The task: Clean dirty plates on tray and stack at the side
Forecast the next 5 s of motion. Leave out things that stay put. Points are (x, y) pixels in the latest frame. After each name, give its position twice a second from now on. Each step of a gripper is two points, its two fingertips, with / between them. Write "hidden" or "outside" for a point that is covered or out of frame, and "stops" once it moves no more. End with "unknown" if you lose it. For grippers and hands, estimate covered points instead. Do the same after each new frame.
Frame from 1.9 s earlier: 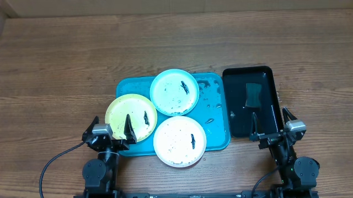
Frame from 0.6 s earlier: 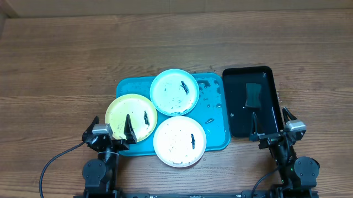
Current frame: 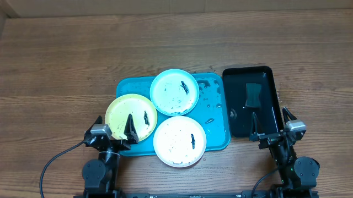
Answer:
light blue plate: (174, 92) (174, 92) (174, 92) (174, 92) (174, 92) (174, 92) (174, 92) (174, 92) (179, 91) (184, 92) (185, 92)
robot's left gripper: (103, 116)/(130, 115) (104, 104)/(134, 108) (134, 90)/(138, 89) (147, 93)/(155, 92) (149, 93)/(155, 92) (150, 90)/(155, 90) (150, 91)/(155, 91) (151, 93)/(152, 92) (155, 90)/(155, 90) (162, 90)/(162, 90) (162, 90)/(162, 90)
robot's right gripper: (253, 115)/(283, 109) (253, 115)/(283, 109) (253, 115)/(283, 109) (253, 115)/(283, 109) (253, 115)/(283, 109) (263, 107)/(293, 106) (255, 91)/(284, 94) (247, 94)/(270, 98) (251, 92)/(269, 95) (253, 95)/(268, 97) (248, 95)/(263, 96)

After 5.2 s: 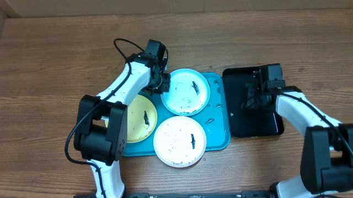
green sponge: (253, 95) (253, 95) (253, 95) (253, 95) (253, 95) (252, 97) (255, 91) (256, 89) (252, 82) (226, 74) (196, 83)
robot's right gripper: (247, 99)/(261, 100) (246, 100)/(260, 101) (247, 97)/(260, 97) (246, 96)/(259, 96) (251, 99)/(253, 99) (248, 101)/(256, 101) (254, 96)/(255, 96) (256, 93)/(256, 93) (257, 94)/(257, 94) (221, 76)/(221, 76) (200, 90)/(201, 90)

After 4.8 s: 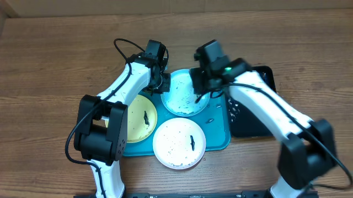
green sponge: (197, 80) (196, 86) (192, 90) (180, 91) (187, 92) (188, 95) (176, 99) (183, 92) (216, 83) (246, 89) (252, 99)
robot's right gripper: (201, 85)/(201, 85) (201, 91)/(201, 91) (193, 92)/(193, 92) (178, 95)/(178, 95) (194, 95)/(194, 95) (190, 102)/(190, 102) (175, 103)/(175, 103) (176, 94)/(176, 94) (196, 75)/(196, 75) (245, 94)/(245, 94) (248, 101)/(259, 101)

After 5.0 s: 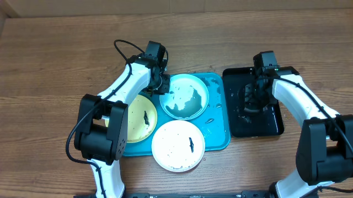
light blue plate: (184, 97) (184, 97) (184, 88) (189, 75) (216, 57) (246, 58) (257, 46) (255, 38) (252, 38) (238, 68) (209, 64)
robot's left gripper: (160, 91)/(164, 91) (160, 92)/(163, 92) (163, 93)/(163, 93) (161, 71)/(161, 71) (194, 54)/(194, 54) (221, 57)/(221, 57) (232, 44)/(233, 44) (237, 36)/(237, 36) (235, 37)/(235, 37) (219, 66)/(219, 66) (183, 64)/(183, 64)
robot's right gripper: (248, 101)/(259, 101) (266, 84)/(280, 87) (280, 83)/(305, 95) stops

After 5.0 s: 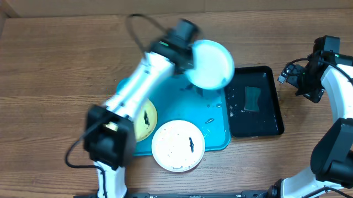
light blue plate: (209, 64) (112, 63) (101, 76) (90, 88) (84, 95) stops
robot's left gripper: (183, 64)/(183, 64) (92, 78)/(92, 78) (62, 104)/(62, 104) (65, 115)/(78, 96) (124, 99)/(135, 93) (153, 116)/(165, 117) (154, 134)/(163, 135) (155, 135)/(161, 135) (148, 142)/(155, 142) stops

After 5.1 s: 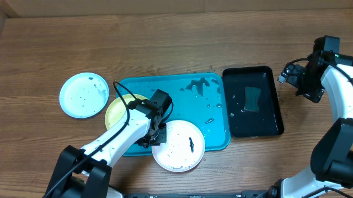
white plate: (178, 146) (178, 146) (184, 142) (189, 125) (195, 107) (191, 101) stops
robot's left gripper: (150, 143)/(154, 143) (150, 144)/(154, 144) (159, 143)/(159, 143) (165, 119)/(165, 119) (169, 112)/(169, 112) (166, 106)/(166, 106) (166, 105)/(167, 105) (166, 105)/(167, 105) (166, 106)/(168, 106) (163, 106)/(168, 105) (164, 105)/(166, 105)
robot's right gripper: (280, 83)/(304, 95) (280, 83)/(304, 95) (280, 83)/(304, 95) (280, 83)/(304, 95) (280, 83)/(304, 95) (280, 83)/(304, 95) (261, 89)/(276, 96) (246, 98)/(263, 99) (244, 101)/(259, 101) stops

